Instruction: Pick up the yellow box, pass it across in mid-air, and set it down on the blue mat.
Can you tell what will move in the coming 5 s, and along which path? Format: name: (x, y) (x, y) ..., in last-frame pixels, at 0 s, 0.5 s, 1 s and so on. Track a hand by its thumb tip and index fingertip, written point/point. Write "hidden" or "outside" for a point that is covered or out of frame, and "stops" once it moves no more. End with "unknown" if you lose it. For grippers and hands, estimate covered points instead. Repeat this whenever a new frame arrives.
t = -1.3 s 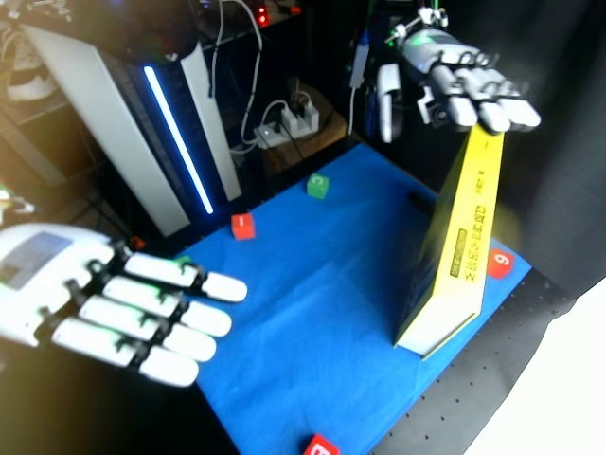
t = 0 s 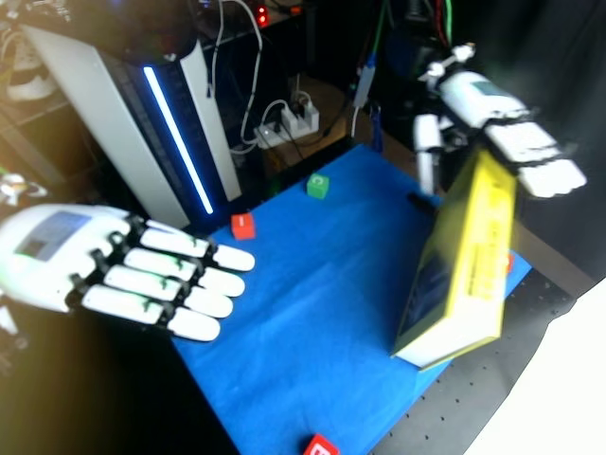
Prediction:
yellow book-like box: (455, 264) (460, 266) (440, 260) (419, 226) (383, 218) (338, 237) (325, 237) (327, 236) (329, 235) (330, 276) (309, 302)
left robot hand: (180, 268)/(254, 263) (187, 266)/(259, 260) (187, 267)/(259, 261) (176, 272)/(254, 267) (174, 260)/(255, 247) (203, 243)/(282, 222) (241, 252)/(309, 241) (251, 255)/(306, 252) (260, 258)/(303, 263) (250, 275)/(291, 288) (216, 287)/(256, 303)
right robot hand: (428, 193)/(544, 194) (455, 204)/(545, 217) (422, 206)/(472, 206) (405, 162)/(453, 167) (382, 139)/(428, 153) (355, 144)/(393, 172) (340, 145)/(370, 175) (339, 144)/(368, 170) (338, 144)/(366, 165) (334, 158)/(401, 139) (364, 150)/(458, 113)

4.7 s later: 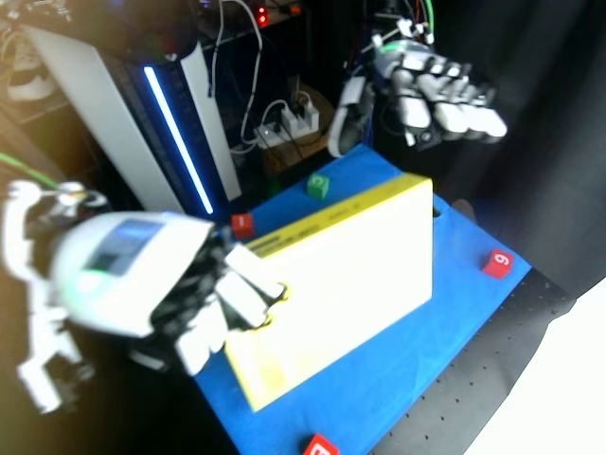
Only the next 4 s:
yellow book-like box: (328, 286) (296, 313) (288, 333) (285, 340) (285, 336) stops
left robot hand: (244, 279)/(286, 293) (197, 292)/(237, 309) (185, 312)/(207, 379) (184, 335)/(226, 435) (191, 338)/(256, 435) (196, 334)/(259, 421) (189, 321)/(257, 371) (173, 298)/(256, 291) (161, 280)/(256, 227)
right robot hand: (336, 155)/(417, 127) (383, 146)/(485, 104) (395, 142)/(496, 103) (401, 140)/(499, 104) (400, 140)/(497, 108) (400, 140)/(496, 109) (402, 136)/(498, 103) (403, 131)/(500, 92) (403, 126)/(502, 83)

